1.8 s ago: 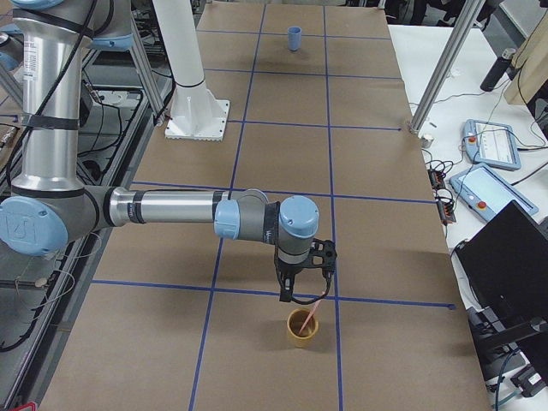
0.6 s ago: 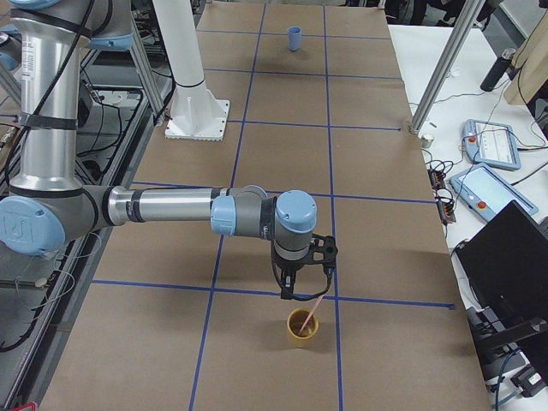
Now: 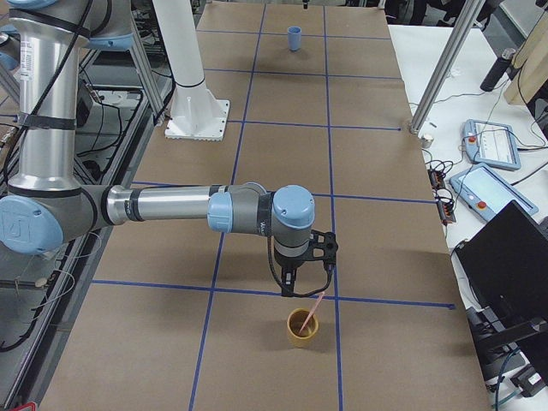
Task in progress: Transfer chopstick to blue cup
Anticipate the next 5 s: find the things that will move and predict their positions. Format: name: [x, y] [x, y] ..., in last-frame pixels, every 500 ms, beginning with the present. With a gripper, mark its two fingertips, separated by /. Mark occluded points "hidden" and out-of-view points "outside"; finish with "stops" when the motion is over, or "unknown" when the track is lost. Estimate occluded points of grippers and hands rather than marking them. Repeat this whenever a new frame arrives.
blue cup: [295, 39] [295, 39] [295, 39] [295, 37] [296, 35] [299, 39] [309, 55] [316, 72] [315, 87] [314, 103] [313, 114]
robot's left gripper: [307, 9]/[305, 15] [298, 23]/[297, 30] [299, 28]/[298, 34] [296, 33]/[295, 40] [295, 38]/[295, 40] [303, 32]/[303, 32] [317, 36]/[318, 37] [318, 79]/[318, 79] [318, 103]/[319, 103] [314, 108]/[316, 111] [315, 95]/[322, 104]

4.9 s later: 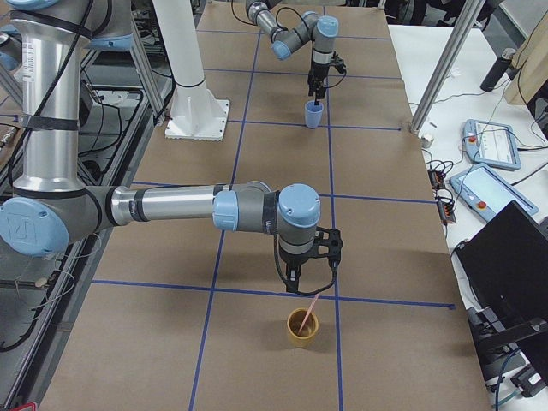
robot's left gripper: [314, 100]/[319, 108] [316, 87]/[323, 96] [315, 84]/[322, 93] stops
robot's right gripper: [294, 256]/[292, 287] [296, 261]/[297, 293] [304, 269]/[318, 299] [302, 286]/[326, 311] [304, 286]/[330, 309] [306, 286]/[331, 308] [305, 290]/[327, 308] [308, 294]/[323, 307] [312, 296]/[320, 303] [314, 296]/[319, 299] [318, 292]/[321, 293]

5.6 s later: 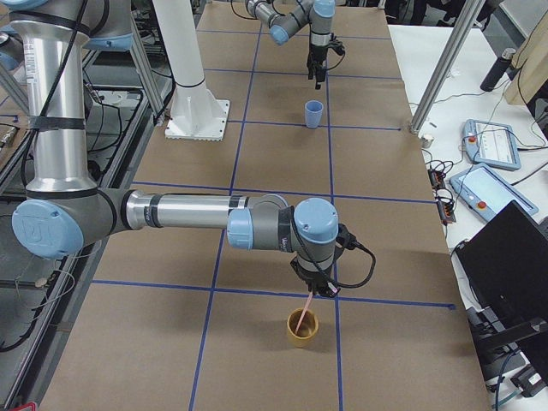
pink chopstick: [303, 312] [304, 295] [322, 263] [337, 225] [331, 172] [325, 119] [321, 97] [320, 88] [318, 85] [318, 89] [317, 94]
robot's left gripper: [313, 84]/[320, 92] [313, 84]/[319, 92] [312, 83]/[318, 91] [321, 72]/[326, 80] [332, 49]/[333, 57] [338, 28]/[337, 37] [343, 11]/[341, 20] stops
robot's right gripper: [313, 289]/[316, 291] [312, 270]/[315, 272] [331, 246]/[334, 248] [356, 199]/[359, 201] [356, 148]/[357, 151] [340, 96]/[340, 98] [329, 79]/[329, 81] [327, 70]/[327, 71] [334, 65]/[334, 67] [328, 73]/[329, 74] [327, 82]/[327, 83]

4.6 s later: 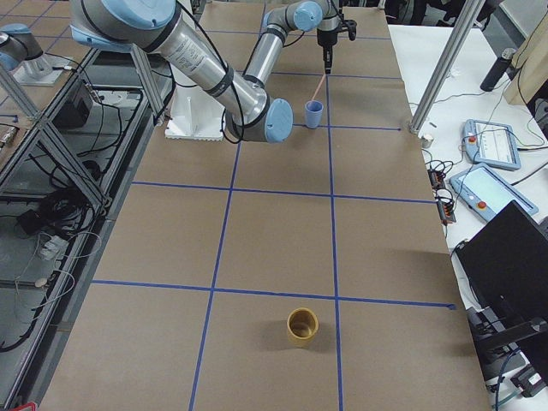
pink chopstick: [318, 89] [317, 95] [318, 100] [321, 102] stops
robot's left gripper: [343, 10]/[340, 18] [343, 10]/[340, 18] [342, 10]/[340, 18] [342, 10]/[340, 18] [343, 8]/[340, 16] [337, 9]/[334, 16] [335, 2]/[331, 9] outside outside outside/[318, 2] outside/[317, 3]
robot's right gripper: [328, 74]/[328, 75] [326, 83]/[326, 85] [324, 86]/[325, 89] [327, 77]/[328, 88] [340, 76]/[341, 91] [350, 105]/[352, 123] [337, 162]/[341, 183] [312, 233]/[318, 259] [308, 248]/[312, 275] [313, 260]/[313, 290] [313, 261]/[311, 292]

